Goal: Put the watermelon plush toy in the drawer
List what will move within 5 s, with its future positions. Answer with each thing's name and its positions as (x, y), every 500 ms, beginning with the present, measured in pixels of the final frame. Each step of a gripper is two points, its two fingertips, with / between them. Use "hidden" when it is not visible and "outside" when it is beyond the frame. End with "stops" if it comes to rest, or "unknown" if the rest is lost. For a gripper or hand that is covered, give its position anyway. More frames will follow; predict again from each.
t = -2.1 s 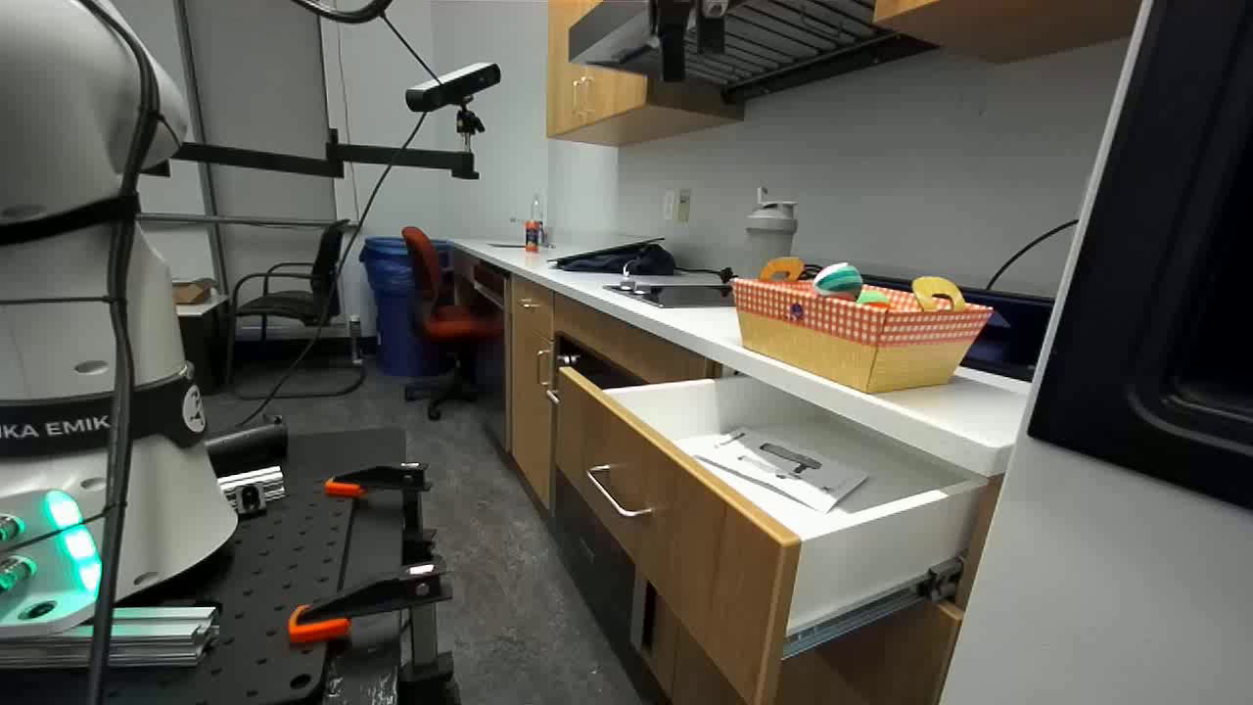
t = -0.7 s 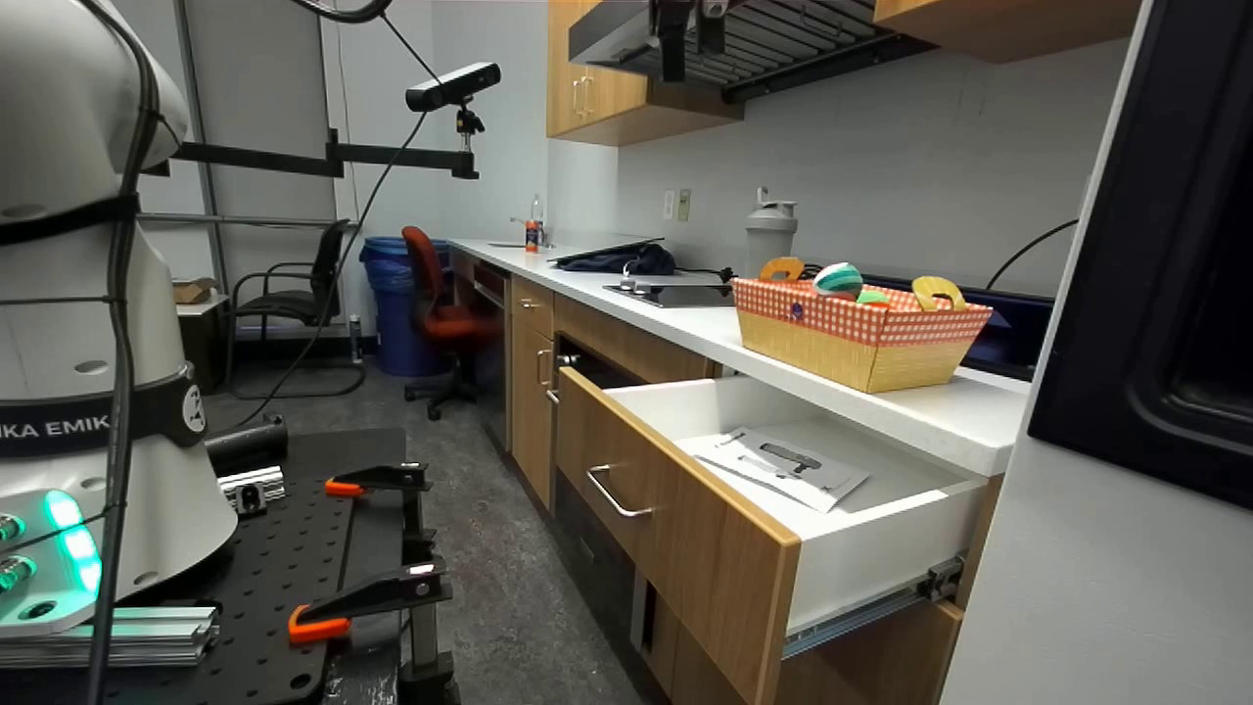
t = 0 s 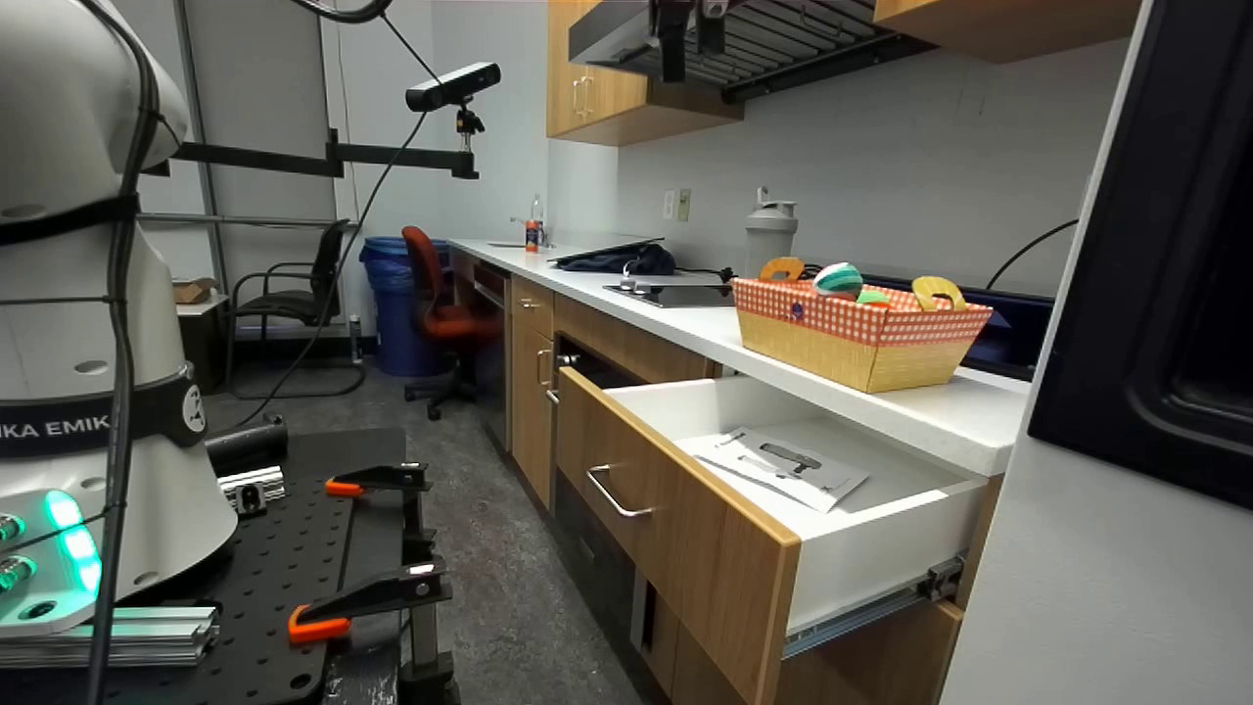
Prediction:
gripper: (712, 54)/(678, 81) (703, 100)/(662, 118) (723, 143)/(672, 154) (756, 165)/(700, 174) (764, 171)/(706, 179) (777, 188)/(718, 195) (815, 214)/(754, 224) (852, 226)/(790, 238) (852, 261)/(793, 269) (844, 286)/(816, 288) (837, 280)/(830, 281)

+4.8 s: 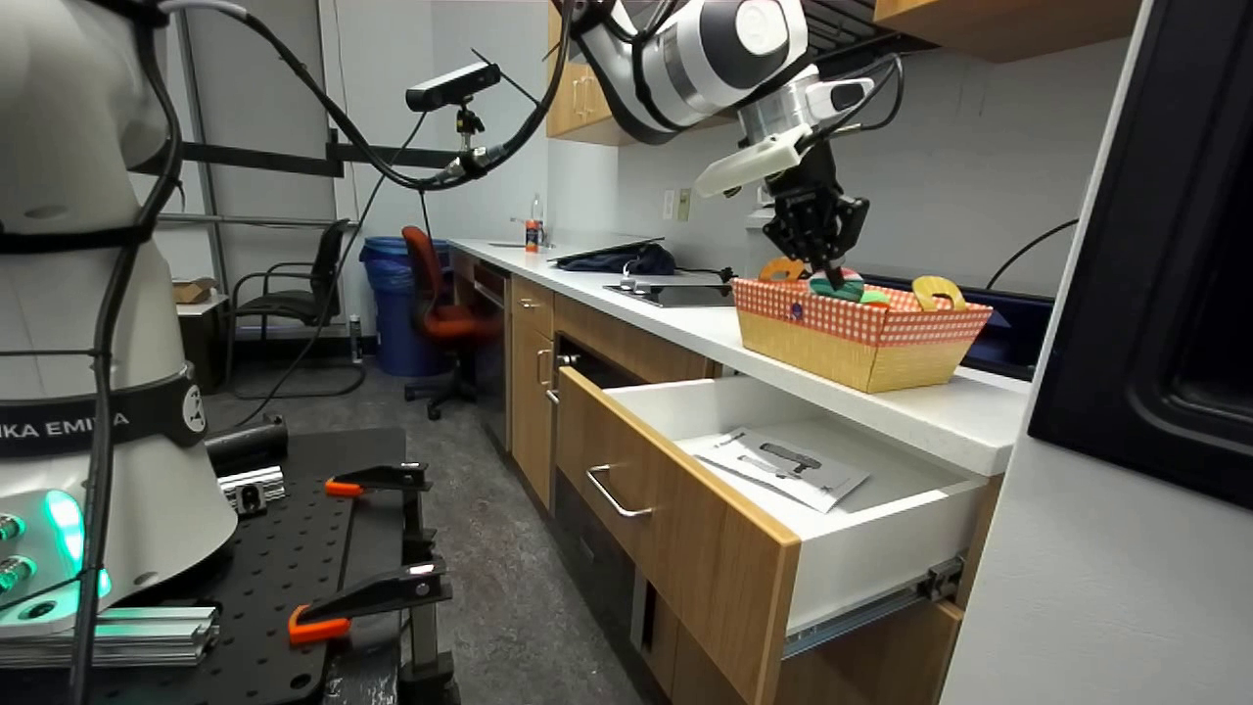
watermelon plush toy: (836, 292) (842, 247) (834, 213) (797, 212) (746, 253) (722, 311) (708, 362) (694, 414) (716, 481) (726, 501) (726, 501)
gripper: (837, 287)/(828, 287) (843, 249)/(836, 250) (840, 203)/(833, 205) (796, 203)/(789, 205) (743, 243)/(737, 244) (722, 302)/(716, 302) (712, 335)/(706, 335) (712, 351)/(695, 349) (731, 341)/(683, 338) (742, 324)/(688, 322) (758, 282)/(704, 285)

